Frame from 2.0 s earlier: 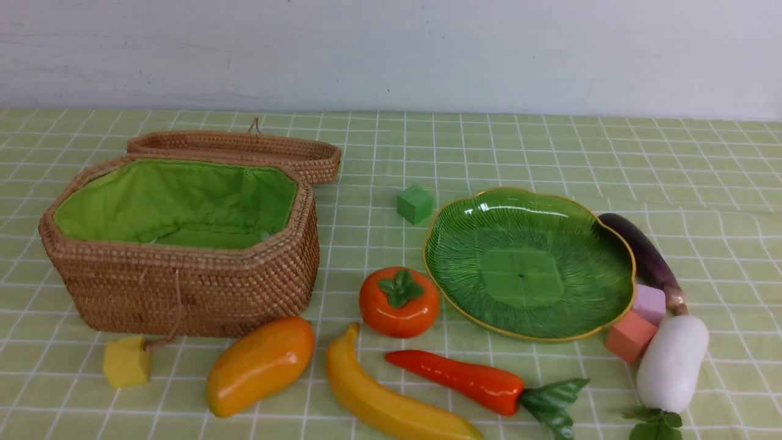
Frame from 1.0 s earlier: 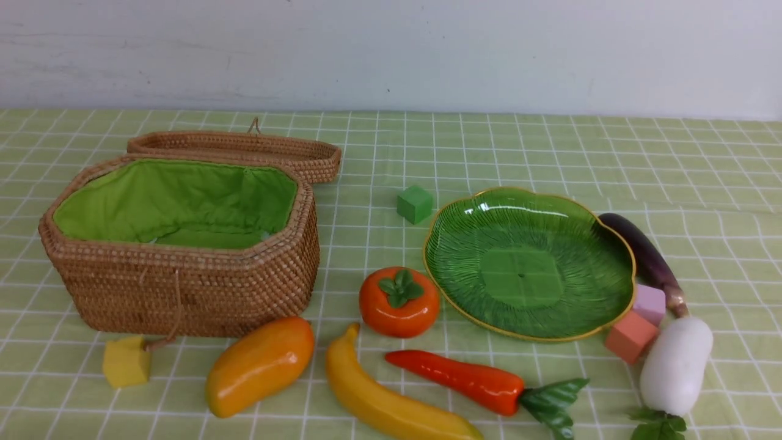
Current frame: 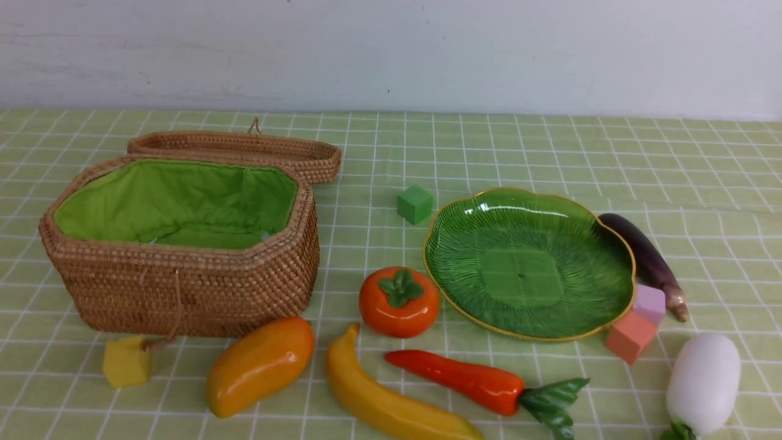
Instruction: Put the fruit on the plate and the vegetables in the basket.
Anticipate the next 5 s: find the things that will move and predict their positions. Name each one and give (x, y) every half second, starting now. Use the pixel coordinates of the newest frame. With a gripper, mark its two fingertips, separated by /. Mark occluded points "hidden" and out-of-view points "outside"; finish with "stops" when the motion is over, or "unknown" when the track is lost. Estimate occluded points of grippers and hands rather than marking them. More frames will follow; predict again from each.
orange mango: (260, 365) (260, 365) (260, 365) (260, 365) (260, 365) (260, 365) (260, 365) (261, 364) (255, 373) (401, 253) (502, 222)
robot's left gripper: outside (77, 326)/(77, 326) (155, 326)/(155, 326) (236, 401)/(236, 401) (219, 356)/(258, 392) (223, 348)/(261, 378) (225, 343)/(269, 380) (236, 358)/(279, 394) (222, 377)/(268, 412) (361, 248)/(410, 292) (490, 222)/(529, 253)
robot's right gripper: outside outside outside outside outside (762, 331)/(765, 314) (757, 376)/(759, 353) (761, 388)/(763, 364) (761, 391)/(763, 366) outside outside

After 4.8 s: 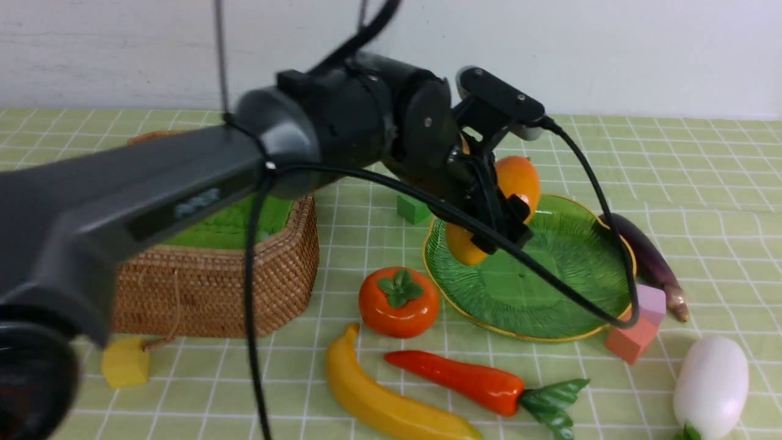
orange mango: (492, 210) (517, 240) (522, 244) (526, 245) stops
yellow banana: (391, 401) (391, 401) (391, 401) (391, 401) (391, 401) (376, 396) (432, 352) (488, 309) (530, 277) (522, 288) (522, 287)
carrot with green leaves: (487, 386) (487, 386) (487, 386) (487, 386) (487, 386) (491, 367) (489, 378) (488, 388) (486, 397) stops
robot's left gripper: (467, 206)/(511, 240) (496, 234)/(537, 266) (481, 205)/(519, 226) (368, 307)/(369, 307) (394, 351)/(389, 418) (376, 403)/(371, 434) (386, 329)/(387, 363) (500, 258)/(498, 286) (530, 268)/(524, 309) (506, 227)/(524, 267) (376, 271)/(376, 271)

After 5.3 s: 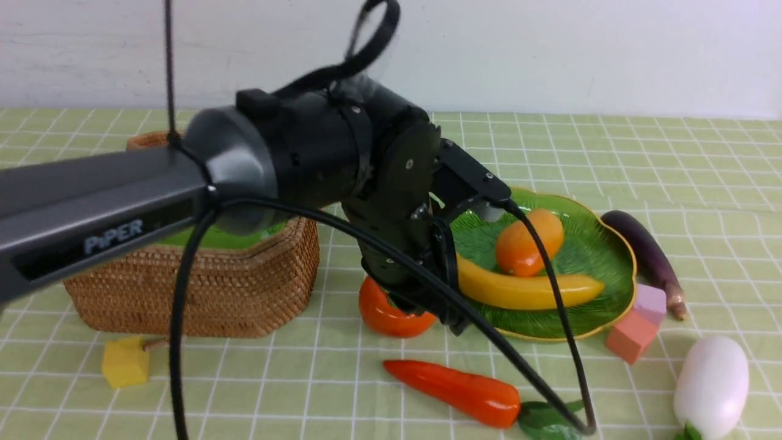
orange mango: (529, 243) (529, 243) (529, 243) (529, 243) (529, 243) (536, 243) (549, 242) (573, 263) stops
red-orange persimmon: (400, 302) (393, 296) (385, 290) (370, 282) (429, 231) (481, 207) (494, 220) (528, 221) stops
robot's left gripper: (413, 294)/(426, 308) (398, 272)/(434, 320) (387, 277)/(418, 322) (374, 274)/(400, 313) (406, 187)/(438, 228) (483, 206)/(512, 243) (476, 187)/(513, 236) (463, 194)/(464, 194) (222, 361)/(222, 361) outside outside
robot's right gripper: outside outside outside outside outside outside outside outside (634, 301)/(648, 293) (481, 393)/(492, 359) (464, 419)/(476, 376)

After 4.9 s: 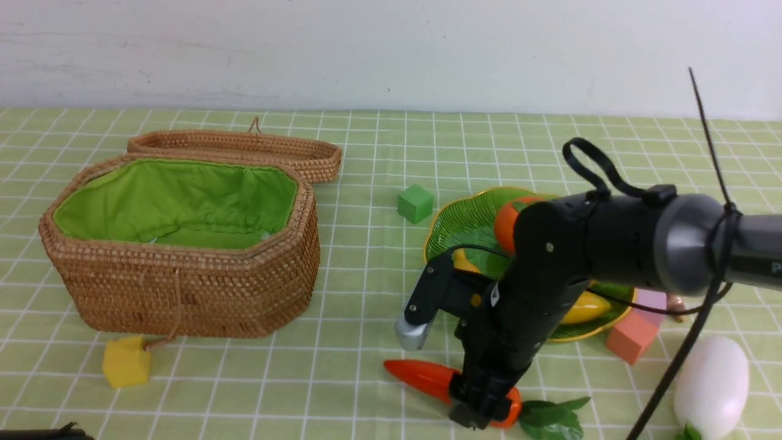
carrot with green leaves: (486, 397) (478, 386) (216, 105) hidden hidden hidden hidden hidden hidden hidden hidden
white radish with leaves: (710, 391) (710, 391) (710, 391) hidden (710, 391) (710, 391) (707, 382) (693, 338) (678, 293) (467, 229) (255, 164)
robot's left gripper: outside outside outside outside (7, 250)/(7, 250) outside outside outside outside outside outside
robot's right gripper: (458, 419)/(474, 370) (454, 408)/(466, 376) (189, 123)/(215, 92) (170, 167)/(204, 125) (292, 149)/(317, 131) (634, 177)/(637, 176) (704, 344)/(781, 377) (674, 382)/(730, 404) (618, 262)/(676, 272) (313, 118)/(362, 101) (169, 127)/(213, 98)

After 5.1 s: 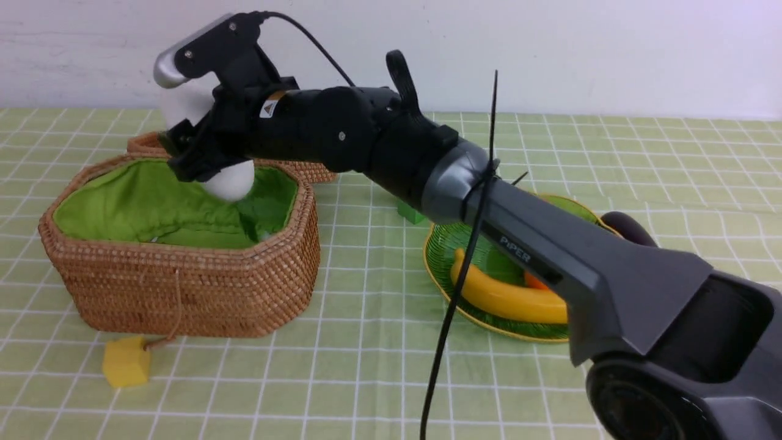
white radish with leaves: (213, 152) (200, 195) (189, 230) stops
purple eggplant: (645, 258) (645, 258) (645, 258) (645, 258) (645, 258) (653, 243) (665, 220) (412, 101) (175, 138) (181, 243) hidden
robot's left gripper: outside outside outside (122, 437)/(123, 439) (122, 433)/(123, 436) (122, 434)/(123, 435) (116, 418)/(116, 419) outside outside outside (77, 407)/(78, 408)
robot's right gripper: (169, 140)/(217, 106) (274, 130)/(306, 103) (652, 117)/(655, 117) (661, 262)/(703, 264) (646, 269)/(686, 270) (648, 274)/(672, 273) (665, 242)/(690, 241) (424, 138)/(447, 127) (194, 168)/(217, 145) (293, 168)/(334, 140) (567, 195)/(568, 194)

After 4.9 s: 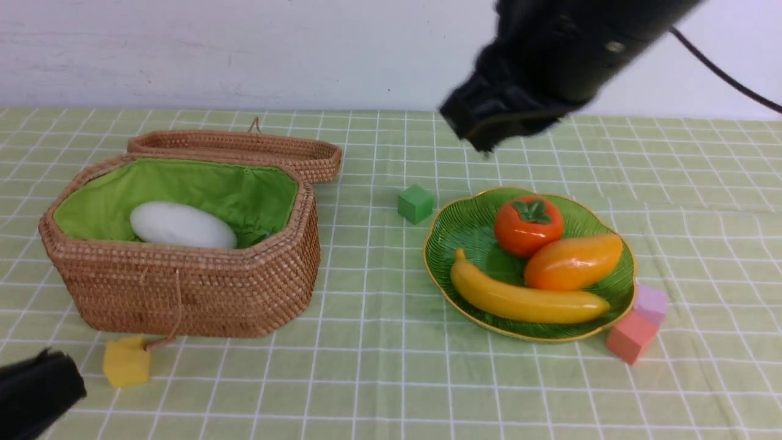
robot's left gripper: (72, 374)/(73, 375) outside outside outside outside outside (61, 423)/(61, 423) outside stops
robot's right gripper: (488, 144)/(488, 143) outside outside outside outside outside outside stops

